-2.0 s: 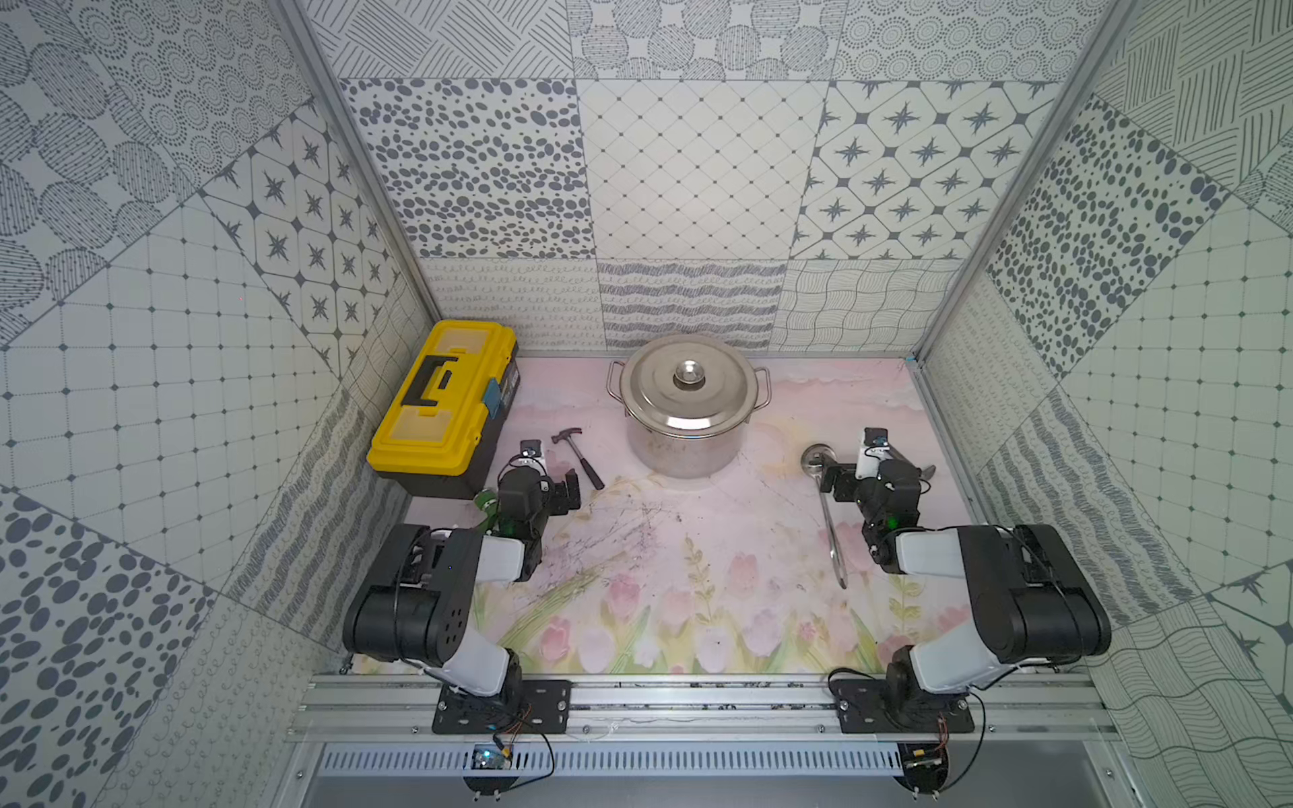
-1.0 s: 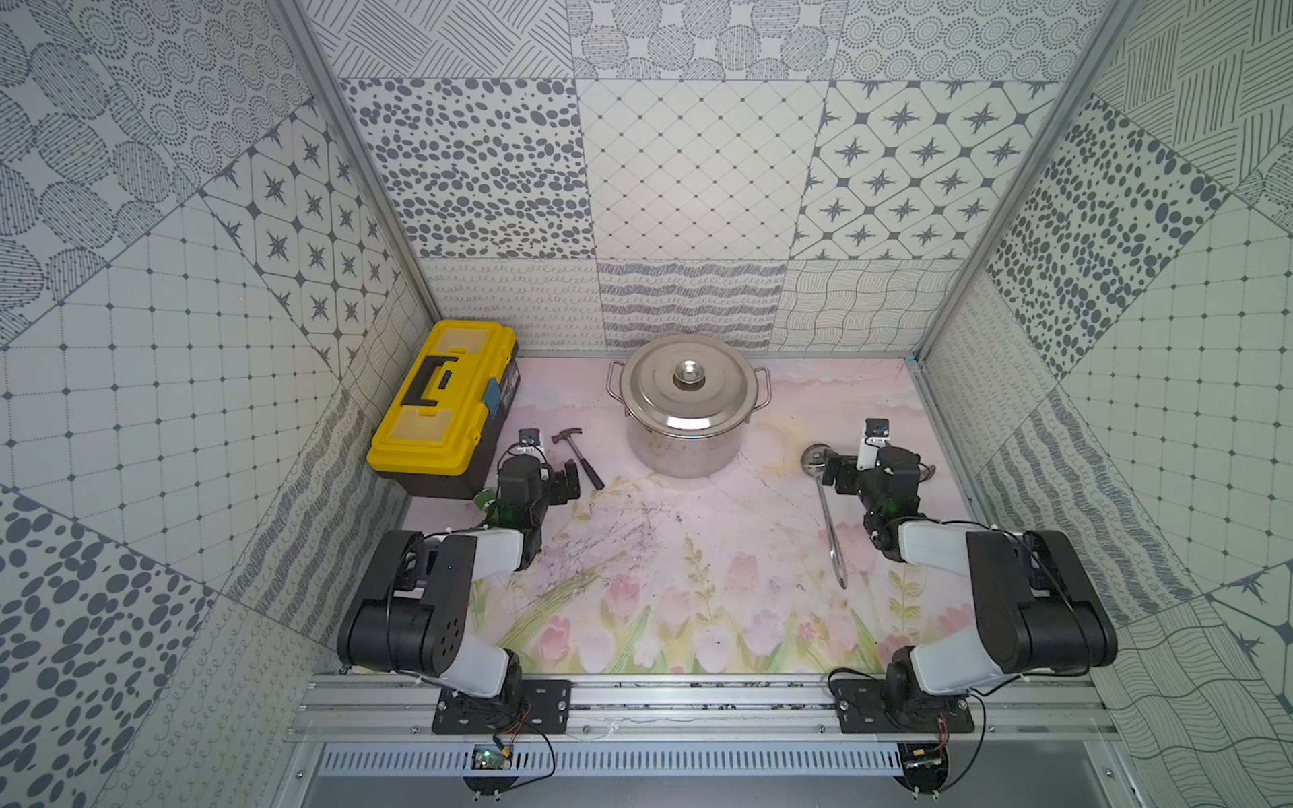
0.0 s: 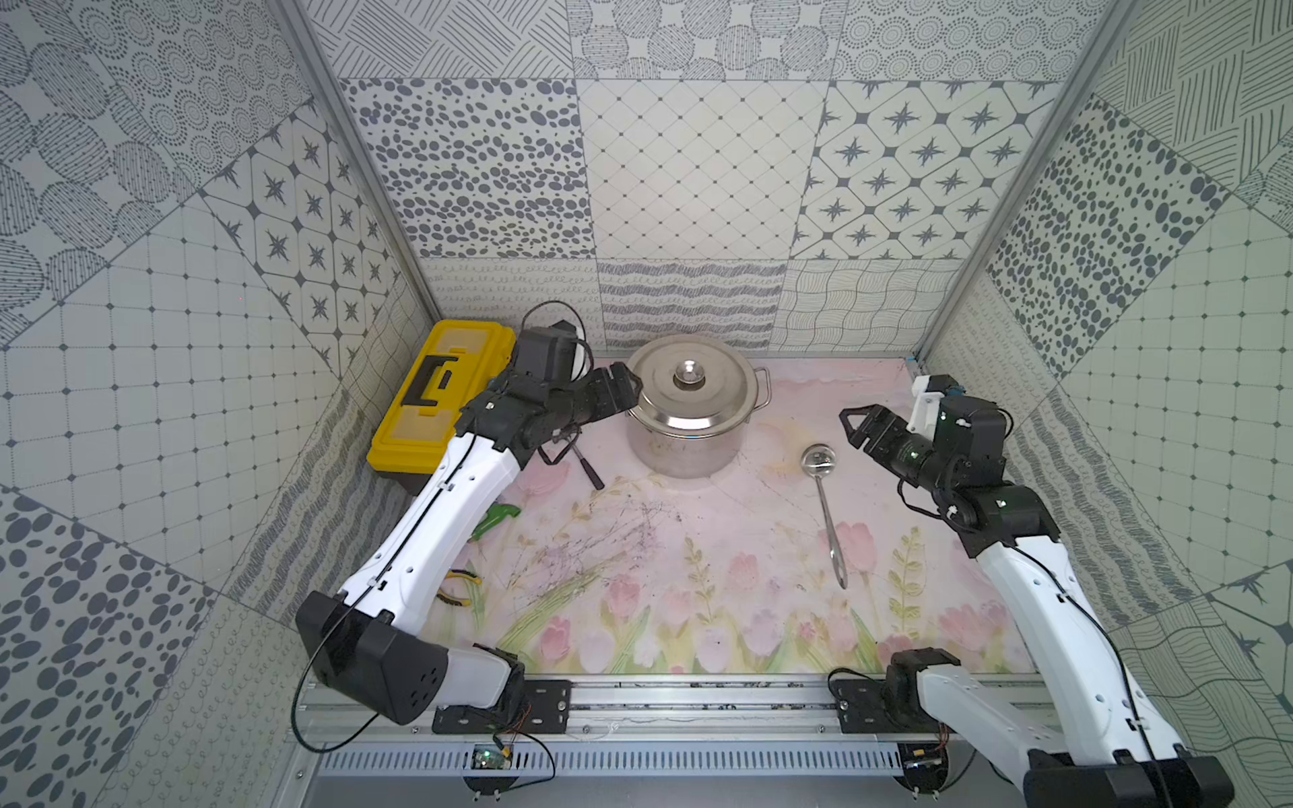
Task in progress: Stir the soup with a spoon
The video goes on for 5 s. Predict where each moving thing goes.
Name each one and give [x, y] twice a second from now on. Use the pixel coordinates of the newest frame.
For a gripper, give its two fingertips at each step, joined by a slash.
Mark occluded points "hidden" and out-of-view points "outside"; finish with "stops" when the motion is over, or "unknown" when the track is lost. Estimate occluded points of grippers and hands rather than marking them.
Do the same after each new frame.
steel pot lid: [689, 382] [689, 382] [689, 382] [689, 382] [689, 382] [689, 382] [690, 381] [695, 378] [703, 370] [674, 525] [675, 585]
robot's left gripper: [597, 401]/[639, 385] [667, 375]/[719, 370] [671, 378]/[716, 384] [673, 371]/[715, 379] [670, 369]/[711, 376] [676, 370]/[711, 375] [682, 370]/[705, 373] [684, 356]/[711, 359] [685, 347]/[717, 352] [644, 502]/[677, 513] [664, 558]/[694, 569]
robot's right gripper: [842, 413]/[871, 433] [794, 454]/[827, 469] [789, 469]/[823, 486] [781, 473]/[814, 491] [774, 468]/[807, 485] [773, 467]/[805, 485] [773, 466]/[805, 485] [774, 470]/[806, 488] [782, 468]/[816, 486] [818, 464]/[856, 483] [818, 471]/[855, 491]

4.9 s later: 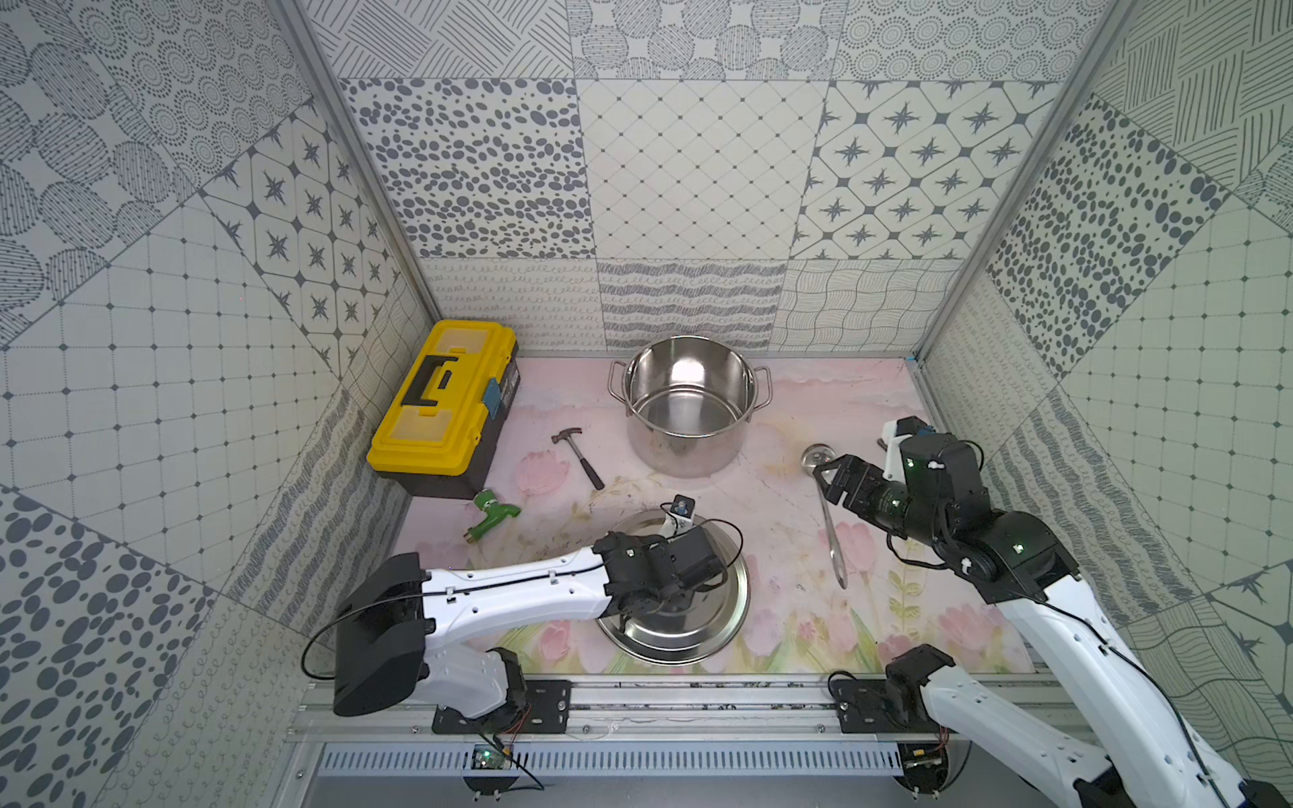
steel pot lid: [671, 586] [701, 581] [702, 572] stops
steel ladle: [826, 509] [826, 509] [826, 509] [826, 509] [826, 509] [826, 509] [826, 509] [825, 509] [822, 511] [830, 498] [815, 476]
robot's left gripper: [658, 558]/[688, 570] [689, 555]/[718, 566] [689, 548]/[717, 557] [686, 545]/[713, 553] [678, 534]/[726, 547] [657, 497]/[711, 506] [634, 494]/[690, 501] [632, 489]/[688, 495] [638, 487]/[694, 493] [674, 484]/[725, 491] [725, 495]/[761, 492]
robot's right gripper: [817, 470]/[855, 490] [818, 472]/[856, 493] [814, 476]/[852, 496] [812, 511]/[855, 529] [815, 505]/[854, 519] [813, 497]/[835, 501] [819, 501]/[834, 502] [820, 504]/[830, 505] [822, 505]/[826, 506] [828, 492]/[833, 493] [812, 479]/[816, 480]

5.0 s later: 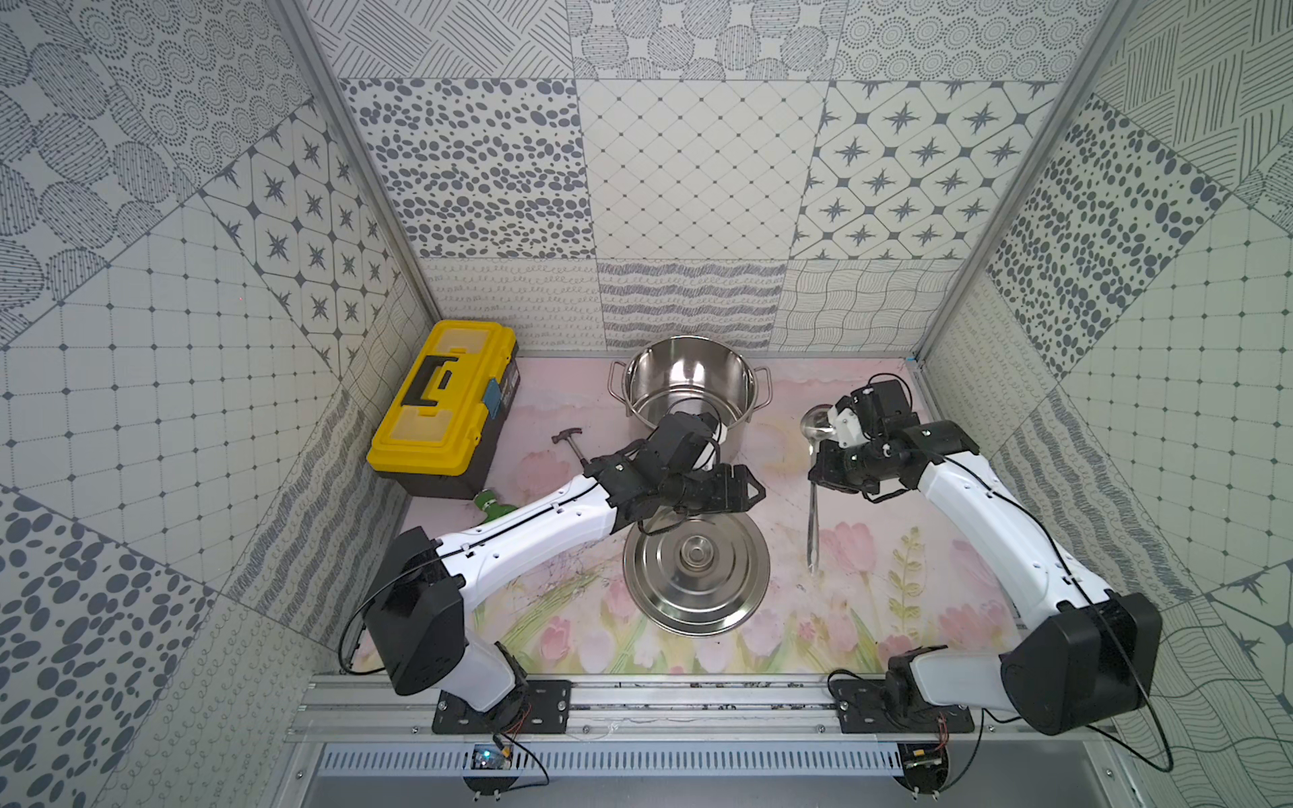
steel ladle: [814, 475] [803, 455] [791, 463] [780, 471] [778, 467] [764, 437] [733, 385] [715, 370] [709, 367] stops
robot's left gripper: [728, 497]/[764, 494] [760, 518]/[795, 523] [766, 510]/[793, 516] [774, 506]/[786, 508] [782, 504]/[783, 504] [775, 470]/[776, 470] [764, 408]/[765, 407] [742, 391]/[742, 390] [734, 383]/[734, 382] [731, 382]/[731, 381] [719, 398]/[720, 363]
robot's right gripper: [811, 475]/[816, 477] [790, 461]/[794, 463] [777, 467]/[781, 468] [772, 470]/[776, 471] [773, 465]/[786, 470] [792, 422]/[811, 438] [753, 424]/[761, 437] [738, 428]/[742, 438] [747, 427]/[750, 434] [744, 428]/[745, 431] [744, 413]/[744, 414]

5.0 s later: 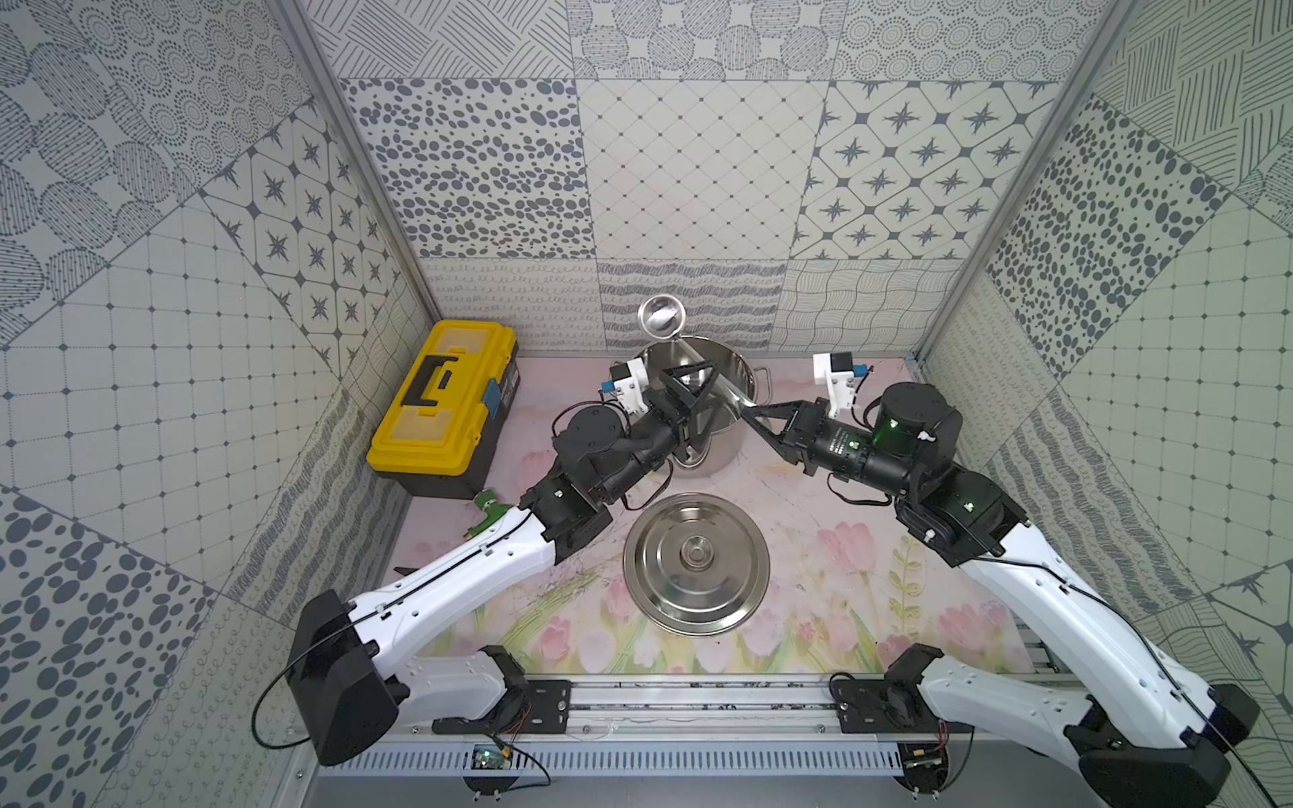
steel ladle: [703, 364] [721, 317] [716, 346] [702, 380] [682, 406] [673, 404] [690, 391] [715, 399] [705, 411] [684, 400] [689, 389]
robot's left gripper: [719, 398]/[720, 363] [639, 398]/[660, 356] [575, 416]/[632, 395] [573, 419]/[636, 410] [576, 423]/[637, 413] [583, 431]/[642, 419] [589, 439]/[647, 425] [607, 434]/[662, 421] [616, 428]/[671, 414] [608, 429]/[662, 415] [596, 434]/[650, 417]
robot's right gripper: [744, 413]/[744, 414] [762, 359]/[764, 360] [747, 364]/[749, 363] [727, 390]/[729, 388] [708, 424]/[710, 422] [694, 426]/[696, 424] [711, 397]/[712, 395] [742, 414]/[744, 413] [727, 432]/[729, 431] [695, 418]/[697, 417] [700, 398]/[702, 398]

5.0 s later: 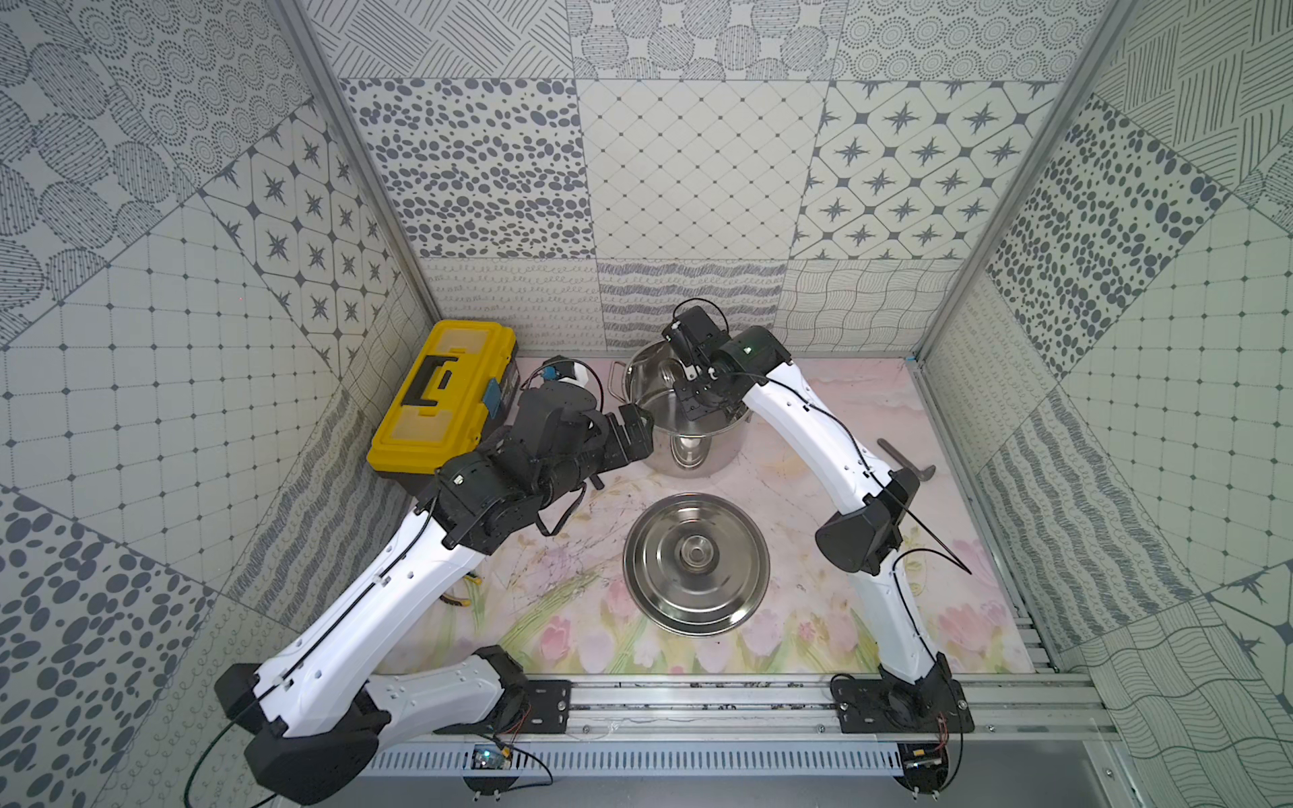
steel ladle: [689, 388] [711, 390] [719, 404] [694, 406] [691, 396] [710, 391] [717, 403] [695, 406] [680, 389] [707, 386] [717, 401]
robot's right gripper: [703, 397]/[705, 397] [730, 405]/[732, 404] [740, 424]/[742, 423] [710, 434]/[712, 433] [692, 410]/[694, 409] [724, 397]/[726, 396] [736, 419]/[738, 418] [709, 428]/[711, 427] [693, 404]/[695, 403] [730, 397]/[732, 396] [746, 422]/[748, 421]

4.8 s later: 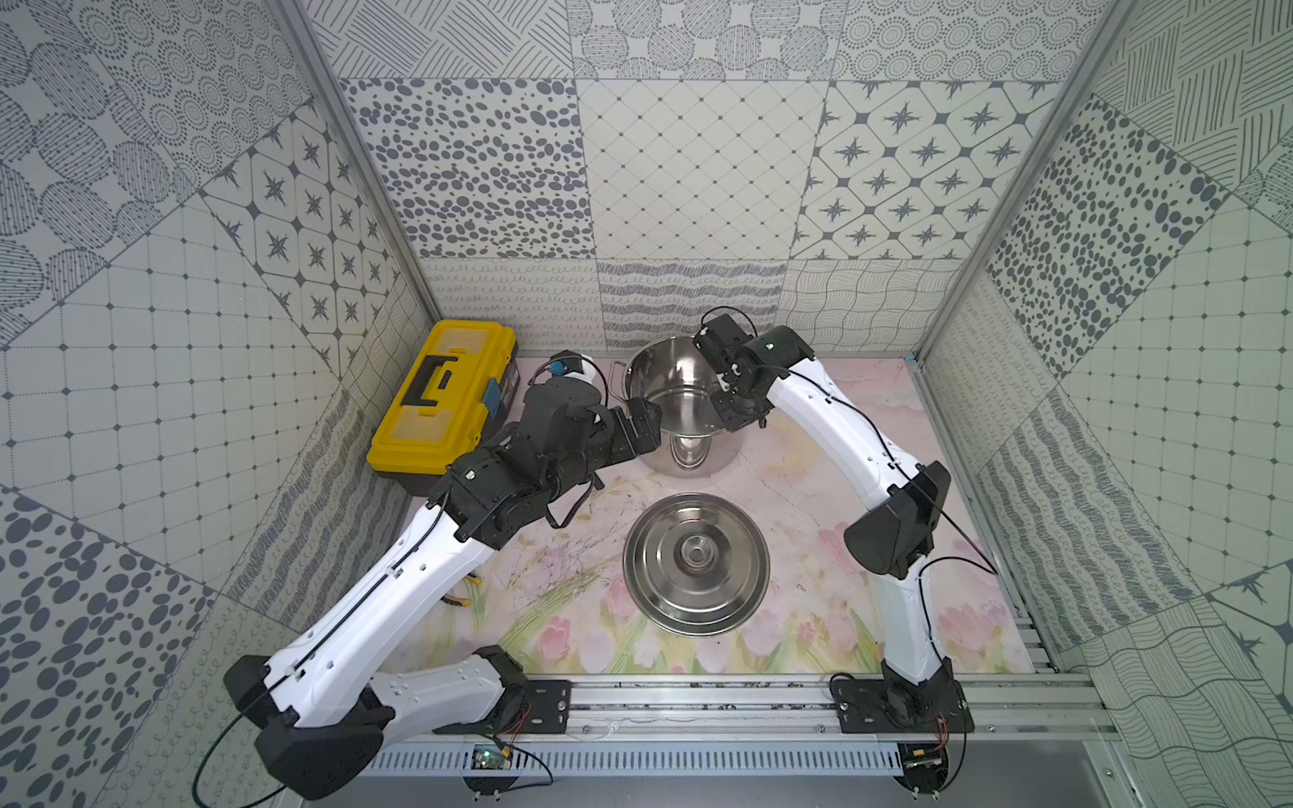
steel ladle: [721, 396] [707, 410] [708, 403] [709, 396] [703, 401] [692, 406] [689, 388] [701, 389] [694, 387] [712, 382] [722, 398]
robot's left gripper: [605, 426]/[657, 410] [604, 426]/[657, 409] [601, 427]/[653, 410] [603, 428]/[655, 412] [608, 414]/[655, 394] [620, 388]/[658, 362] [619, 413]/[654, 386] stops
robot's right gripper: [745, 412]/[746, 411] [723, 435]/[724, 434] [692, 404]/[694, 403] [723, 406]/[725, 405] [743, 426]/[745, 425] [701, 426]/[703, 425] [706, 400]/[708, 399] [729, 413]/[731, 412] [706, 405]/[707, 404] [724, 394]/[726, 393] [738, 422]/[740, 421]

